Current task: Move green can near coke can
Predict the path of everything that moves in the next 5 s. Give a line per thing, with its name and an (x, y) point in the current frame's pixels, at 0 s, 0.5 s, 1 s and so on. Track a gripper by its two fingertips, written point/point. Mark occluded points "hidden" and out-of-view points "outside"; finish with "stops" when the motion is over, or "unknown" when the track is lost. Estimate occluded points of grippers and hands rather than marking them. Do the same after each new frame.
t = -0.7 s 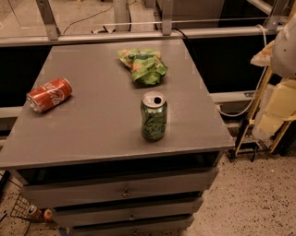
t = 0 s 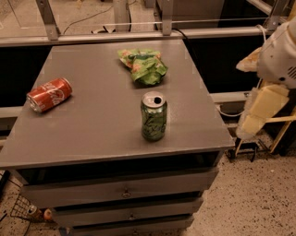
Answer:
green soda can: (154, 116) (154, 116) (154, 116) (154, 116) (154, 116) (154, 116) (154, 116) (156, 109) (158, 101) (152, 97) (130, 82)
robot gripper: (242, 136)/(237, 67) (215, 136)/(211, 74) (188, 136)/(185, 81) (177, 131)/(173, 77) (168, 131)/(163, 77) (159, 130)/(154, 83) (148, 123)/(144, 97) (149, 115)/(146, 89) (150, 106)/(148, 82) (145, 101)/(143, 77) (122, 84)/(122, 62)

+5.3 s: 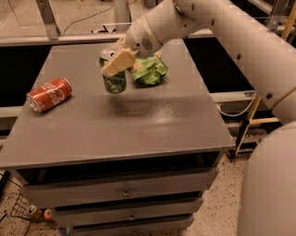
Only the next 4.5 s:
green soda can: (113, 71) (95, 76) (85, 81) (77, 84) (74, 85) stops
robot gripper: (104, 72)/(105, 52) (83, 74)/(87, 56) (72, 80)/(77, 61) (63, 83)/(69, 64) (60, 85)/(65, 66) (59, 86)/(64, 66) (57, 86)/(63, 66) (57, 94)/(67, 62) (54, 100)/(70, 56) (64, 97)/(79, 54)

